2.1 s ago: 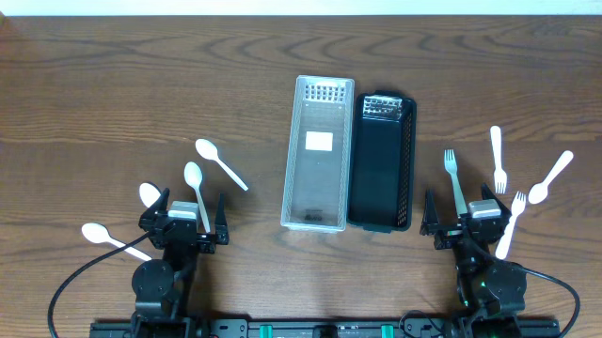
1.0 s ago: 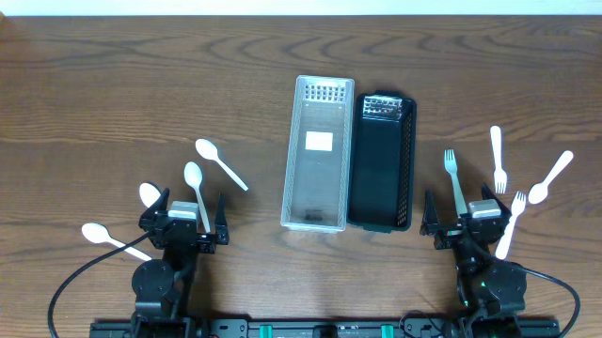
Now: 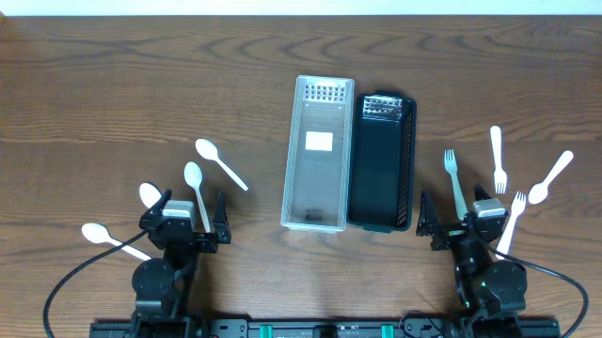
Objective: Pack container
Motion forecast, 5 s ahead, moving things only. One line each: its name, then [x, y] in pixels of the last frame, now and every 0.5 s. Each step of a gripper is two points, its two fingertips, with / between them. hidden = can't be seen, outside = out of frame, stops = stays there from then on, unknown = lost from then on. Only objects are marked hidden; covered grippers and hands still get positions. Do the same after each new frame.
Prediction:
robot's left gripper: [170, 190]/[220, 195] [159, 168]/[212, 167] [167, 162]/[218, 159] [173, 166]/[221, 163] stops
robot's right gripper: [425, 192]/[474, 186] [435, 152]/[487, 152] [443, 125]/[458, 126] [429, 145]/[432, 145] [402, 141]/[408, 141] [409, 142]/[434, 145] [442, 162]/[488, 166] [436, 175]/[478, 173] [432, 182]/[472, 181] [446, 182]/[458, 182] [450, 180]/[453, 180]

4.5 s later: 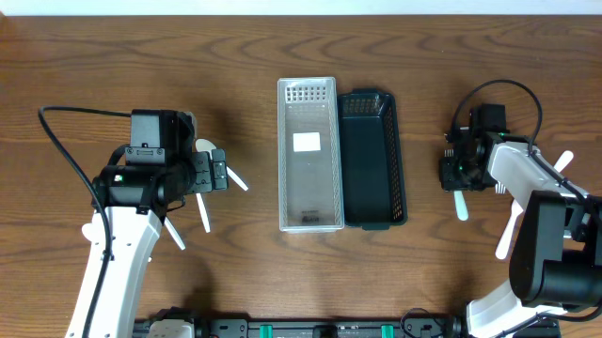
mint green plastic fork: [455, 184] [451, 185] [438, 183] [411, 178] [384, 174] [368, 171] stops
robot's right gripper: [445, 182]/[459, 182] [450, 180]/[453, 180] [430, 157]/[433, 157] [380, 131]/[383, 131] [356, 163]/[377, 162] [413, 101]/[462, 107] [502, 139]/[549, 150] [481, 167]/[524, 175] [472, 178]/[514, 186] [482, 175]/[506, 180] [488, 177]/[499, 179]

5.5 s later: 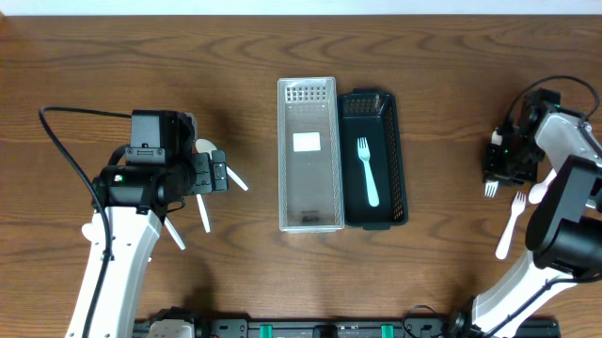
white plastic fork: [494, 163] [446, 85] [362, 118] [351, 153] stops
robot's right gripper: [487, 180]/[495, 182] [438, 107]/[448, 107] [358, 146]/[366, 145] [356, 167]/[371, 166] [438, 91]/[471, 100] [560, 145]/[599, 183] [514, 184]/[549, 215] [497, 189]/[532, 216] [495, 194]/[529, 217] [501, 198]/[524, 214] [507, 202]/[518, 209]

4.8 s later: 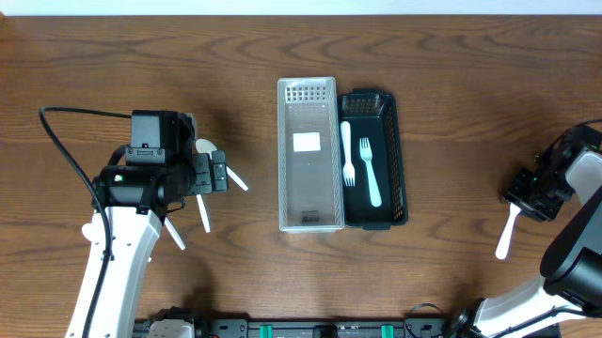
white plastic fork: [510, 225] [503, 223] [491, 188] [406, 156] [377, 172] [377, 178] stops
robot's right gripper: [505, 200]/[520, 211] [508, 202]/[517, 208] [494, 172]/[502, 176] [390, 120]/[400, 121] [366, 155]/[374, 154] [360, 138]/[390, 138] [529, 106]/[570, 133] [542, 162]/[575, 198] [522, 176]/[553, 209] stops

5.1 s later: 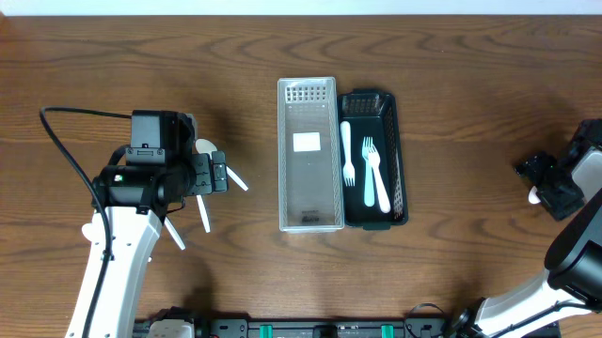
white thick-handled plastic spoon: [550, 177] [549, 177] [549, 177] [544, 174] [487, 129] [429, 127] [371, 155] [360, 161] [360, 161] [359, 162] [355, 162]
robot's right gripper: [526, 177]/[551, 209] [532, 186]/[543, 199] [534, 187]/[542, 198] [532, 188]/[540, 198] [491, 142]/[502, 150] [388, 157]/[401, 158] [370, 171]/[392, 171] [390, 121]/[422, 121] [438, 147]/[445, 149] [415, 183]/[423, 184] [403, 177]/[415, 178]

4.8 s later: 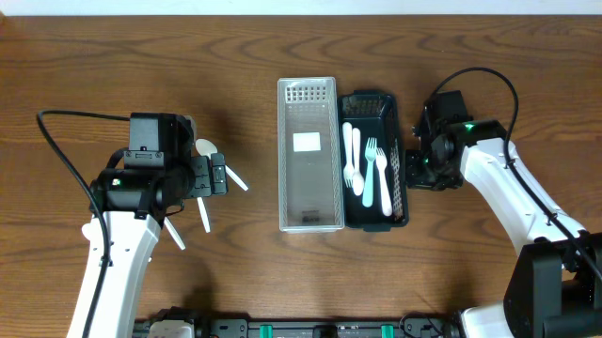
white thin-handled plastic spoon: [198, 194] [198, 194] [198, 194] [198, 194] [198, 194] [198, 194] [198, 194] [198, 194] [199, 198] [242, 175] [299, 142]
robot's left gripper: [173, 174]/[222, 171] [172, 172]/[221, 169] [123, 174]/[173, 145] [165, 178]/[209, 160] [177, 192]/[217, 179] [178, 194]/[219, 182] [181, 199]/[219, 188] [191, 196]/[206, 192] [199, 196]/[200, 196] [218, 154]/[219, 154] [301, 138]/[301, 138]
robot's right gripper: [407, 181]/[415, 182] [413, 167]/[455, 174] [428, 162]/[473, 171] stops

